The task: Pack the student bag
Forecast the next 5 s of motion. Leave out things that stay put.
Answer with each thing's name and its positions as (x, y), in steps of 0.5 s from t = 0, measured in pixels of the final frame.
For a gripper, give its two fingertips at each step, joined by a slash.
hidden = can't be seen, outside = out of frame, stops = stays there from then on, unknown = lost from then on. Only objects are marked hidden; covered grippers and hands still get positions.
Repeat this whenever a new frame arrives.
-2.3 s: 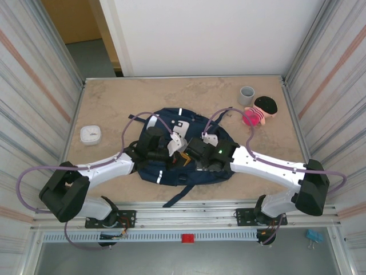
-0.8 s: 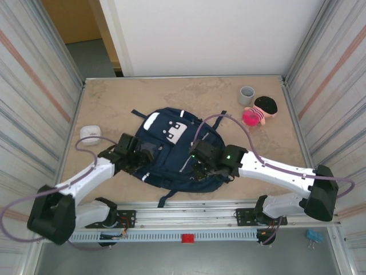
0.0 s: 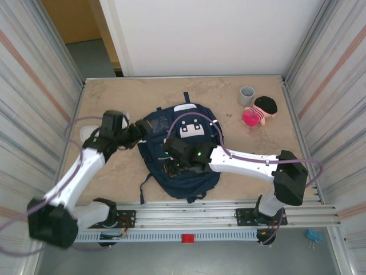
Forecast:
robot's left gripper: (140, 136)/(150, 127) (154, 165)/(159, 156) (159, 160)/(160, 159) (160, 159)/(160, 158) (160, 159)/(160, 158) (148, 157)/(148, 156) (145, 137)/(155, 139) (174, 148)/(177, 161) (177, 152)/(178, 153) (174, 149)/(177, 162) (193, 149)/(195, 157)
robot's right gripper: (168, 167)/(169, 167) (168, 167)/(168, 167) (168, 168)/(169, 168) (167, 172)/(171, 171) (171, 172)/(172, 172) (195, 169)/(195, 168) (191, 164)/(192, 164) (191, 163)/(191, 163) (205, 154)/(205, 154) (208, 154)/(209, 154) (205, 155)/(206, 155)

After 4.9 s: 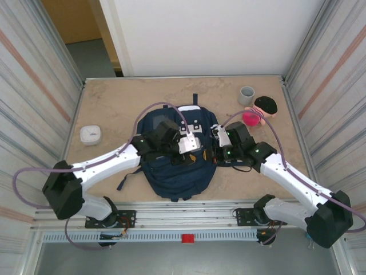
navy blue backpack: (178, 151) (178, 152) (177, 152) (176, 149) (175, 147) (175, 145) (175, 139) (175, 133) stops
robot's left gripper: (191, 146)/(194, 157) (192, 152)/(192, 153) (188, 155)/(188, 156) (186, 156)/(186, 157) (172, 129)/(184, 144) (144, 148)/(161, 148) (143, 163)/(157, 161) (142, 132)/(161, 130) (106, 120)/(130, 123) (103, 143)/(124, 143) (110, 127)/(129, 128)
robot's right gripper: (205, 155)/(205, 155) (210, 149)/(211, 149) (206, 148)/(207, 148) (202, 147)/(203, 147) (204, 123)/(219, 126) (193, 144)/(209, 144) (194, 154)/(208, 156) (194, 138)/(210, 141) (238, 111)/(261, 113) (240, 140)/(259, 139) (245, 127)/(263, 129)

